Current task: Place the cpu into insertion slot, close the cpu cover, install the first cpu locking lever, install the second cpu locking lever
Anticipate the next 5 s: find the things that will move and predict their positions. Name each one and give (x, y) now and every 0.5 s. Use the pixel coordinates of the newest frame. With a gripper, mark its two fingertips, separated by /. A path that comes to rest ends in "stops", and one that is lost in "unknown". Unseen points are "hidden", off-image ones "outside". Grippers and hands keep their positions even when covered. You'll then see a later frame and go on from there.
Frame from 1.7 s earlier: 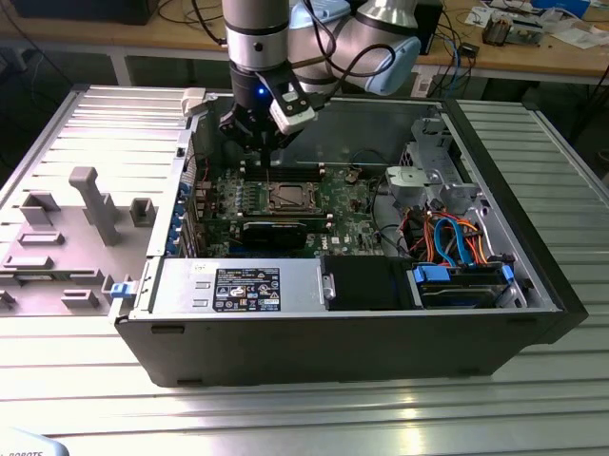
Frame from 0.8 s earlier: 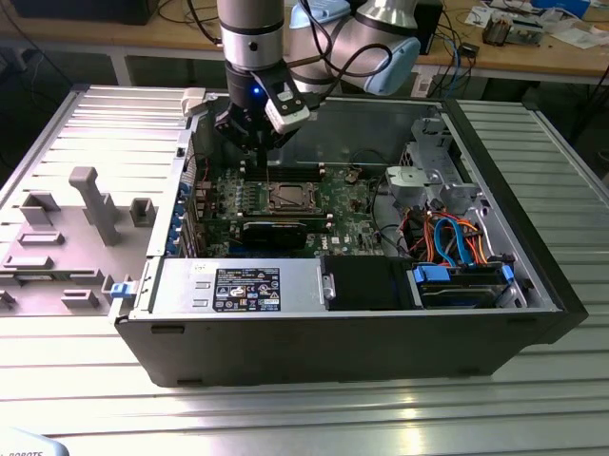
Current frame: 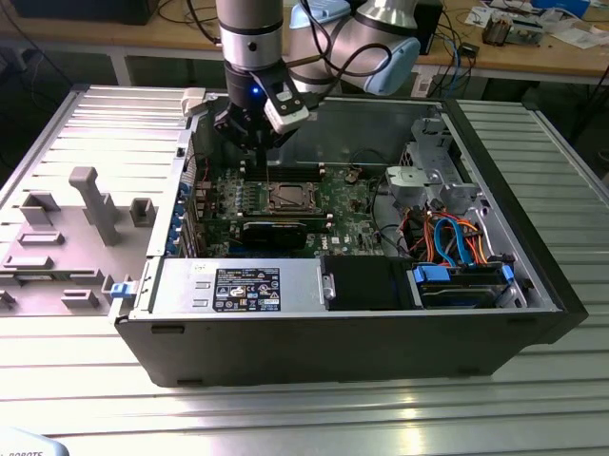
metal CPU locking lever: (267, 172) (267, 172) (267, 172) (268, 172) (268, 172) (269, 172) (276, 172) (286, 173) stops
gripper: (262, 165)/(262, 165) (260, 164)/(260, 164) (260, 161)/(260, 161) (260, 159)/(260, 159) (263, 158)/(262, 158) (266, 158)/(266, 158) (268, 158)/(268, 158) (272, 160)/(272, 160) (276, 162)/(276, 162) stops

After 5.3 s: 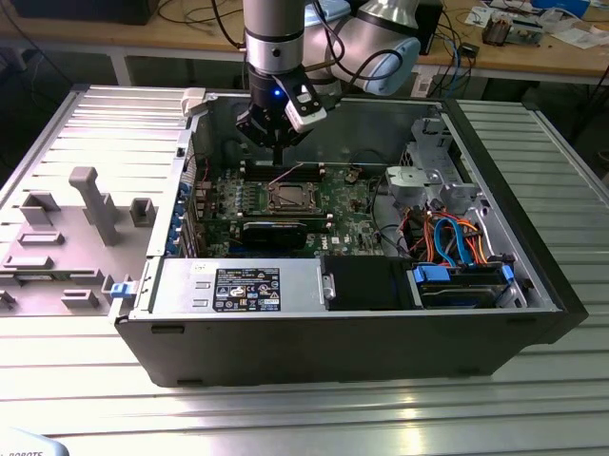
gripper: (278, 162)/(278, 162) (279, 163)/(279, 163) (282, 163)/(282, 163) (284, 165)/(284, 165) (287, 167)/(287, 167) (290, 168)/(289, 168) (290, 168)/(290, 168) (290, 169)/(290, 169) (292, 170)/(291, 170) (293, 171)/(293, 171) (295, 173)/(295, 173)

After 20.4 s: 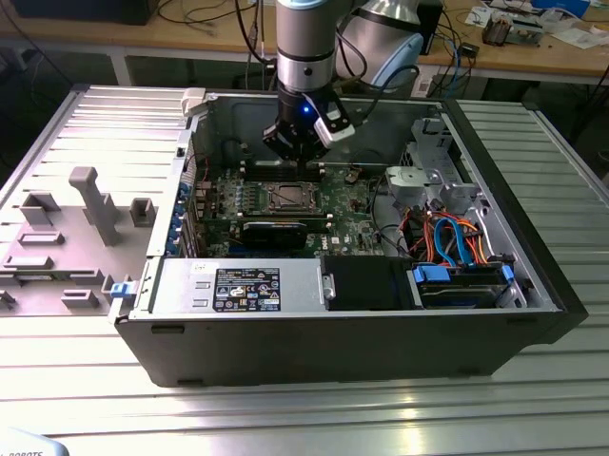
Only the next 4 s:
gripper: (301, 175)/(301, 175) (301, 178)/(301, 178) (301, 181)/(301, 181) (302, 185)/(301, 185) (302, 186)/(302, 186) (302, 183)/(302, 183) (303, 185)/(302, 185) stops

